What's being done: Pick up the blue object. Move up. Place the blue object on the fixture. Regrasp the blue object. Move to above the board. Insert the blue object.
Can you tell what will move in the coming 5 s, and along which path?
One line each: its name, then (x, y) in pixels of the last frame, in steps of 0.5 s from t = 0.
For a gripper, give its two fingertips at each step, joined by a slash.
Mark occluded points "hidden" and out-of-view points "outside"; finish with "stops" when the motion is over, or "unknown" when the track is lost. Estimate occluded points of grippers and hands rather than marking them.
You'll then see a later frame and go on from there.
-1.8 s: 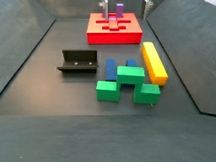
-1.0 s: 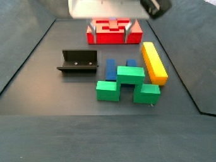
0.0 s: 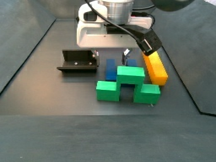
blue U-shaped block: (122, 74) (122, 74) (122, 74) (123, 73) (125, 73) (124, 72) (124, 72) (125, 66) (127, 60) (128, 53) (111, 37)
gripper: (98, 63)/(121, 63) (99, 65)/(122, 65) (99, 66)/(122, 66) (99, 66)/(123, 66) (106, 65)/(116, 65) (106, 65)/(116, 65) (106, 64)/(116, 65) (105, 54)/(116, 54) (111, 56)/(122, 56) (105, 46)/(117, 45) (89, 28)/(101, 28)

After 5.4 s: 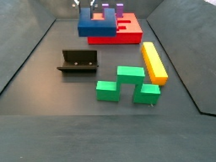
blue U-shaped block: (97, 24) (88, 28) (81, 29) (74, 36) (72, 44) (73, 49) (74, 52) (76, 54) stops
gripper: (79, 16)/(91, 17) (71, 19)/(82, 19) (64, 19)/(75, 20) (58, 23)/(70, 25) (56, 30)/(67, 32) (56, 36)/(68, 37) (59, 42)/(70, 43) (52, 42)/(77, 44) (51, 32)/(75, 34) (50, 26)/(73, 27) (52, 22)/(72, 24)

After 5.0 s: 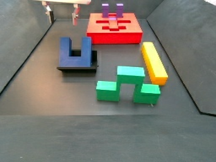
blue U-shaped block: (76, 54) (76, 54) (76, 54) (76, 54) (76, 54) (76, 54) (76, 54) (76, 54) (76, 54) (73, 53) (70, 53)
gripper: (52, 22)/(72, 24) (41, 18)/(62, 23) (33, 17)/(58, 21) (37, 19)/(65, 20) (49, 28)/(74, 30) (50, 30)/(75, 32) (51, 30)/(76, 33) (49, 38)/(74, 41) (47, 43)/(73, 46) (49, 44)/(74, 47) (54, 44)/(65, 45)

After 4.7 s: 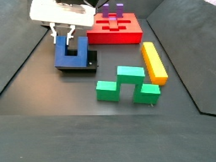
blue U-shaped block: (71, 53) (69, 52) (69, 52) (69, 52) (58, 12) hidden hidden hidden hidden hidden hidden
gripper: (55, 44)/(67, 45) (54, 43)/(65, 44) (53, 42)/(65, 44) (53, 42)/(64, 43) outside outside outside outside outside outside outside

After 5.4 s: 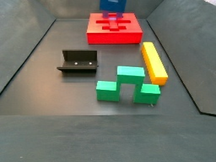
blue U-shaped block: (113, 1) (111, 7) (109, 13) (111, 14) (114, 11) (115, 12) (113, 14) (114, 14) (115, 13) (116, 11) (117, 8)
gripper: outside outside/(108, 1) (95, 1)/(104, 3) (96, 6)/(105, 7) (99, 2)/(108, 3) (102, 3)/(111, 4) (99, 4)/(109, 3) (97, 8)/(106, 8) (99, 10)/(108, 9) (102, 2)/(111, 2) (101, 0)/(111, 1)

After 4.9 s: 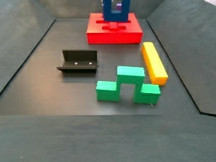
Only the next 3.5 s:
blue U-shaped block: (116, 8) (117, 9) (113, 13) (112, 16) (114, 16) (118, 16) (117, 18) (115, 20)
gripper: (101, 0)/(111, 1) (102, 1)/(111, 2) (100, 8)/(109, 9) (95, 9)/(104, 9) (100, 9)/(109, 9) (104, 9)/(113, 9) (100, 9)/(109, 9) (101, 12)/(110, 13)

